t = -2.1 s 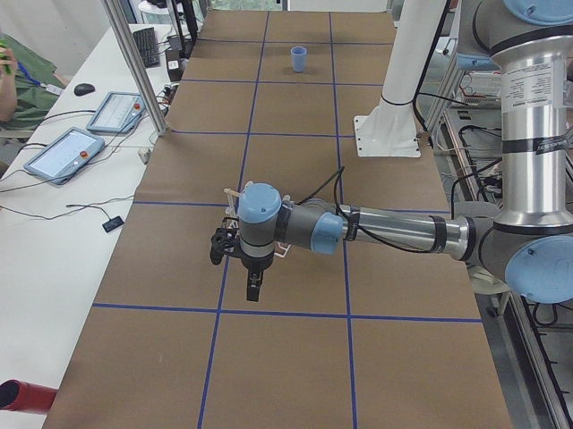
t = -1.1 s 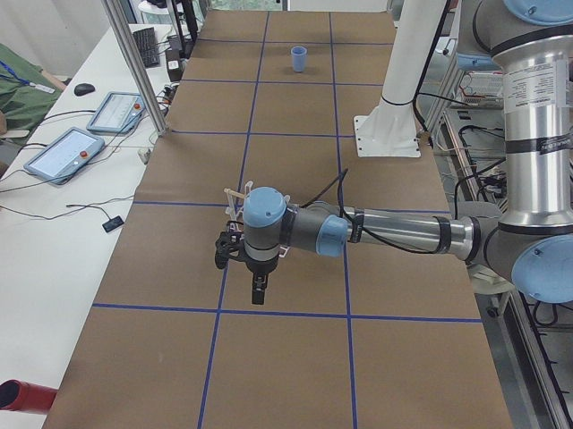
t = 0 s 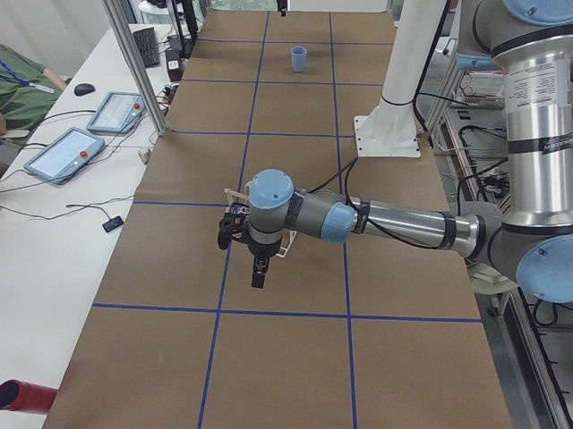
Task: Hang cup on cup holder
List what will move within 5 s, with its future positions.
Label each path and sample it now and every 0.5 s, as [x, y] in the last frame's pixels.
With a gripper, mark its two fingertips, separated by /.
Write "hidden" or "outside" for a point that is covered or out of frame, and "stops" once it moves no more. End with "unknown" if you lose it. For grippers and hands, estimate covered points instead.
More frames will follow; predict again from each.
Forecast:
light blue cup: [298, 59] [298, 59] [298, 59] [298, 59] [298, 59] [294, 57] [289, 54] [285, 50] [278, 41] [271, 32] [284, 25]
robot's left gripper: [258, 284]/[264, 255] [258, 284]/[264, 254] [258, 284]/[263, 254] [258, 284]/[264, 255] [258, 284]/[264, 255] [257, 283]/[263, 254] [256, 282]/[262, 253] [232, 259]/[241, 231] [211, 210]/[218, 183] [230, 150]/[234, 123] [253, 100]/[252, 71]
robot's right gripper: [284, 18]/[280, 13] [291, 31]/[286, 26] [296, 40]/[290, 34] [298, 47]/[292, 41] [298, 52]/[291, 46] [297, 54]/[293, 50] [293, 51]/[292, 50] [280, 42]/[280, 42] [270, 38]/[270, 38] [272, 28]/[272, 28] [284, 18]/[283, 19]

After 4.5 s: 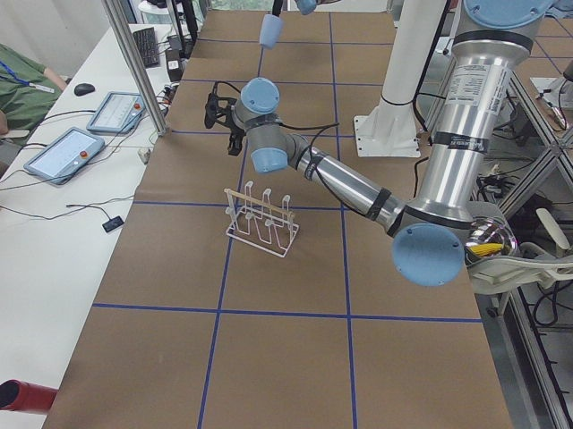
light blue cup: [270, 31] [285, 24] [299, 17] [305, 18] [308, 19] [310, 21] [310, 23] [311, 23] [313, 23] stops
robot's left gripper: [231, 148]/[235, 121] [254, 98]/[253, 69] [280, 70]/[276, 43] [298, 51]/[293, 27] [301, 49]/[295, 25] [308, 50]/[302, 26] [312, 48]/[306, 25] [312, 48]/[306, 24] [312, 45]/[306, 25] [315, 43]/[310, 26] [315, 44]/[311, 26]
robot's right gripper: [272, 27]/[272, 28] [284, 18]/[284, 18] [298, 18]/[298, 19] [307, 26]/[307, 27] [309, 28]/[309, 29] [309, 30]/[309, 31] [308, 32]/[308, 33] [308, 33]/[308, 34] [309, 32]/[309, 33] [311, 25]/[309, 39] [308, 19]/[305, 40]

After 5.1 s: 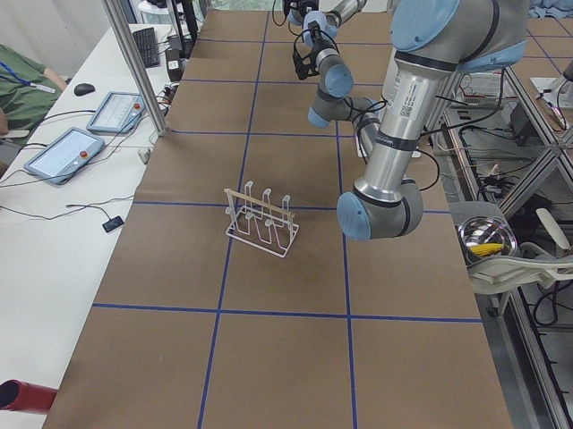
light blue cup: [315, 25] [287, 50] [259, 75] [238, 100] [238, 123] [237, 146] [239, 161] [242, 168] [245, 177] [249, 192] [250, 196]
robot's left gripper: [314, 44]/[310, 26] [280, 59]/[277, 39] [252, 87]/[250, 66] [238, 112]/[239, 92] [236, 137]/[240, 120] [234, 153]/[239, 139] [235, 161]/[239, 148] [238, 167]/[243, 155] [240, 174]/[245, 162] [244, 182]/[249, 169] [246, 188]/[253, 172]
robot's right gripper: [306, 19]/[303, 40] [283, 18]/[281, 35] [254, 17]/[251, 22] [258, 19]/[255, 13] [271, 19]/[268, 11] [280, 20]/[278, 12] stops

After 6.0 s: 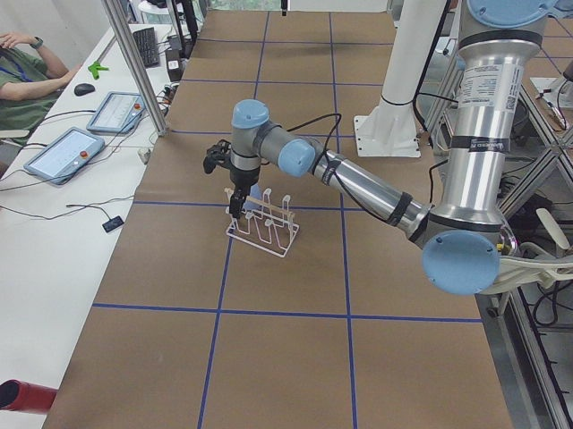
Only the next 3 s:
robot's left gripper: [236, 217]/[246, 196] [233, 273]/[240, 245] [238, 319]/[245, 287] [248, 325]/[254, 292] stops
robot's right gripper: [284, 17]/[283, 10] [288, 14]/[288, 7] [289, 10]/[291, 3] [290, 6]/outside stops

